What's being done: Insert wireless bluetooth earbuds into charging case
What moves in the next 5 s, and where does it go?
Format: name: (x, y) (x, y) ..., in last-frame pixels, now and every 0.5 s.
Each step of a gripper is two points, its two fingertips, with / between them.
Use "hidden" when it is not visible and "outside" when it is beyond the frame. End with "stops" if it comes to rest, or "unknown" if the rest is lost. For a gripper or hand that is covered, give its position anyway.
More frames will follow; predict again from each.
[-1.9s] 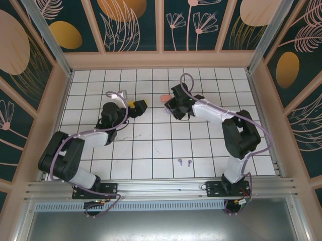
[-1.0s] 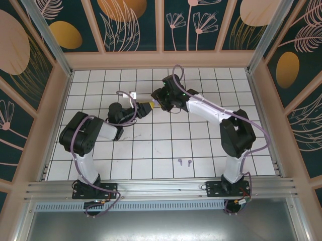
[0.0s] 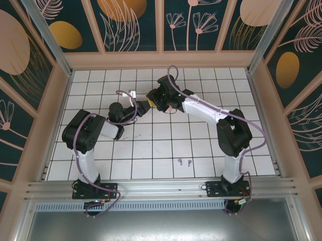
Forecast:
purple earbud charging case: (151, 100) (152, 99) (157, 98) (160, 97) (161, 97) (162, 96) (163, 96) stops
robot's left gripper: (151, 100)/(153, 100) (152, 100)/(153, 100) (156, 97)/(157, 97) (160, 98)/(161, 98) (160, 98)/(161, 99) (161, 97)/(162, 98) (163, 97)/(164, 98) stops
robot's right gripper: (149, 97)/(154, 103) (153, 90)/(160, 98) (173, 95)/(180, 98) (168, 100)/(174, 98) (164, 99)/(168, 97) (167, 96)/(171, 95) (172, 97)/(176, 96) (171, 97)/(173, 96) (169, 97)/(171, 96) (168, 95)/(169, 95) (169, 95)/(169, 94)

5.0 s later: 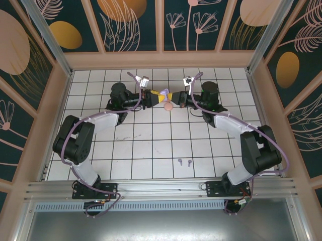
purple earbud charging case: (165, 94) (165, 89) (169, 82) (166, 87) (164, 90) (164, 91) (162, 92) (161, 92) stops
robot's left gripper: (164, 95)/(165, 96) (163, 94)/(166, 98) (157, 88)/(162, 94) (159, 88)/(163, 95) (161, 94)/(163, 100) stops
robot's right gripper: (169, 95)/(169, 94) (168, 89)/(169, 88) (174, 81)/(175, 81) (170, 86)/(171, 85) (168, 87)/(168, 87) (168, 89)/(168, 89) (166, 90)/(166, 90) (165, 90)/(165, 90) (164, 89)/(164, 89) stops

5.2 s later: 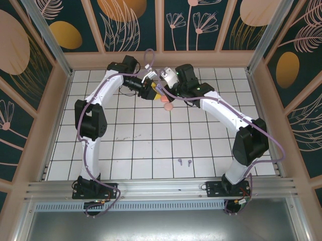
purple earbud charging case: (159, 90) (159, 90) (160, 91) (160, 92) (160, 91) (160, 91) (159, 91) (159, 90) (160, 90) (156, 87) (149, 82)
robot's left gripper: (161, 92)/(161, 97) (160, 91)/(160, 95) (160, 90)/(160, 94) (160, 90)/(160, 94) (159, 90)/(159, 94) (158, 92)/(158, 95) (159, 93)/(158, 94) (158, 92)/(158, 93) (159, 90)/(159, 91) (159, 81)/(159, 82) (147, 81)/(149, 82)
robot's right gripper: (163, 88)/(164, 87) (163, 88)/(163, 88) (162, 90)/(163, 90) (164, 89)/(164, 89) (164, 89)/(164, 89) (163, 88)/(164, 88) (163, 87)/(163, 87) (163, 86)/(163, 86) (163, 84)/(167, 81) (171, 69)/(182, 63) (185, 89)/(195, 90)

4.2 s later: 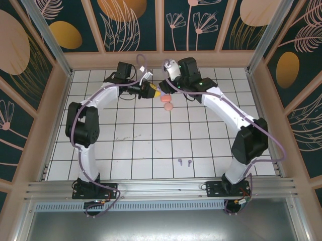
purple earbud charging case: (161, 90) (153, 85) (146, 80) (139, 75) (137, 75) (135, 75) (134, 75) (134, 75) (137, 77) (143, 79) (150, 80)
robot's left gripper: (160, 91)/(160, 92) (155, 80)/(156, 82) (144, 81)/(146, 82) (138, 77)/(141, 79) (135, 77)/(138, 79) (135, 77)/(137, 79) (135, 77)/(137, 79) (135, 77)/(137, 79) (137, 79)/(140, 81) (145, 84)/(147, 86) (151, 81)/(153, 84)
robot's right gripper: (161, 83)/(169, 77) (181, 67)/(193, 64) (182, 108)/(192, 109) (171, 140)/(178, 139) (175, 155)/(180, 154) (176, 158)/(181, 157) (176, 160)/(181, 158) (178, 159)/(180, 159) (172, 131)/(174, 131) (172, 76)/(174, 76) (163, 69)/(164, 69)

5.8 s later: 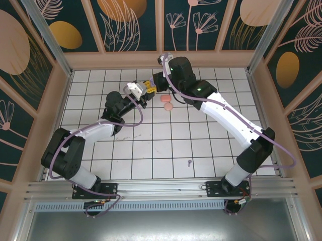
robot's right gripper: (155, 75)/(156, 74) (155, 75)/(156, 74) (154, 75)/(155, 75) (154, 77)/(155, 77) (151, 79)/(152, 79) (155, 78)/(155, 77) (156, 76)/(157, 75) (157, 76)/(158, 76) (156, 76)/(157, 76) (155, 78)/(156, 78) (151, 81)/(154, 79)

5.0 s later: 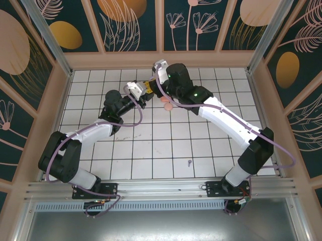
robot's right gripper: (151, 81)/(154, 79) (158, 72)/(171, 68) (179, 105)/(190, 107) (181, 151)/(191, 154) (187, 159)/(194, 161) (186, 159)/(192, 161) (187, 160)/(192, 161) (188, 160)/(191, 161) (183, 148)/(185, 148) (181, 96)/(183, 96) (172, 63)/(174, 64)

